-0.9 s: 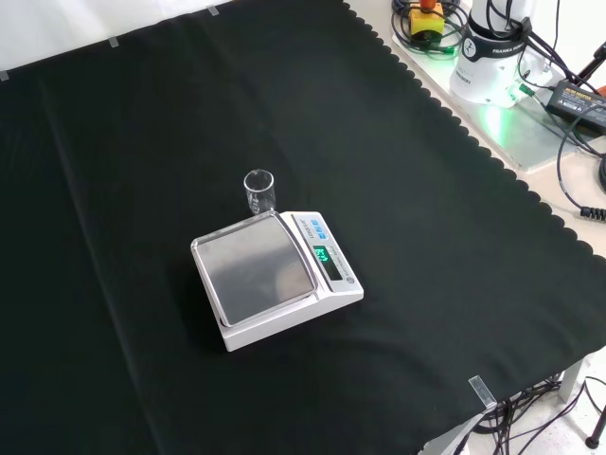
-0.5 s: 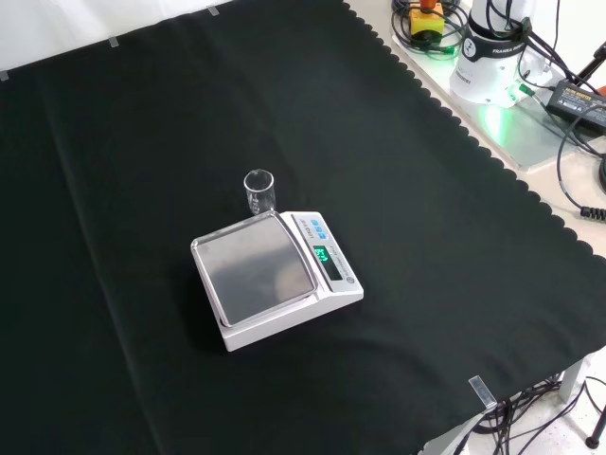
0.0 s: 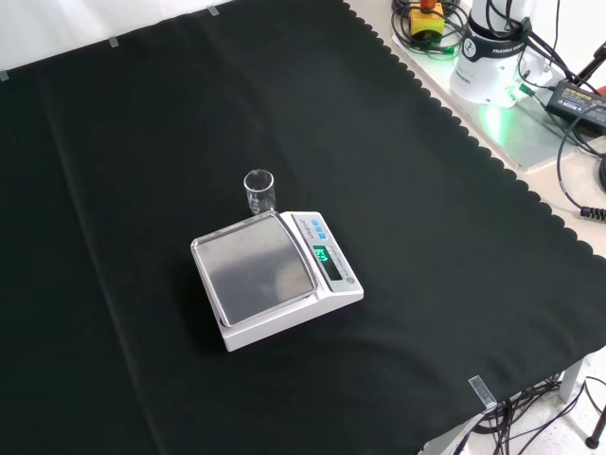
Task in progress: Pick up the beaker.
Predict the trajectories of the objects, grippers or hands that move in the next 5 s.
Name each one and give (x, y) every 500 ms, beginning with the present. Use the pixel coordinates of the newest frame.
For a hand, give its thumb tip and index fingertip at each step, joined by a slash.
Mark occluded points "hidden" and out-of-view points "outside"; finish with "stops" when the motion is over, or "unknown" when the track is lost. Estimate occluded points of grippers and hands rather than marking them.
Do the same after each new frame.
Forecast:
white and black robot hand: outside outside outside outside (311, 113)/(238, 104) (303, 131)/(232, 126) (297, 153)/(227, 150) (293, 160)/(225, 159) (288, 168)/(223, 168) (284, 176)/(221, 177) (286, 182)/(224, 184)

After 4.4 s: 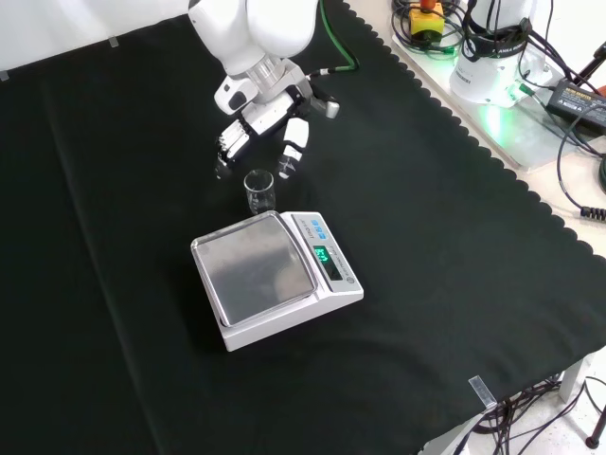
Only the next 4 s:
clear glass beaker: (260, 192) (260, 192) (260, 192) (260, 192) (268, 185) (275, 179) (277, 157) (281, 107) (291, 74)
white and black robot hand: (284, 174)/(221, 175) (286, 181)/(223, 182) (287, 187)/(226, 189) (289, 193)/(228, 196) (293, 190)/(241, 183) (298, 187)/(254, 171) (299, 167)/(258, 146) (304, 117)/(259, 100) (314, 82)/(268, 72)

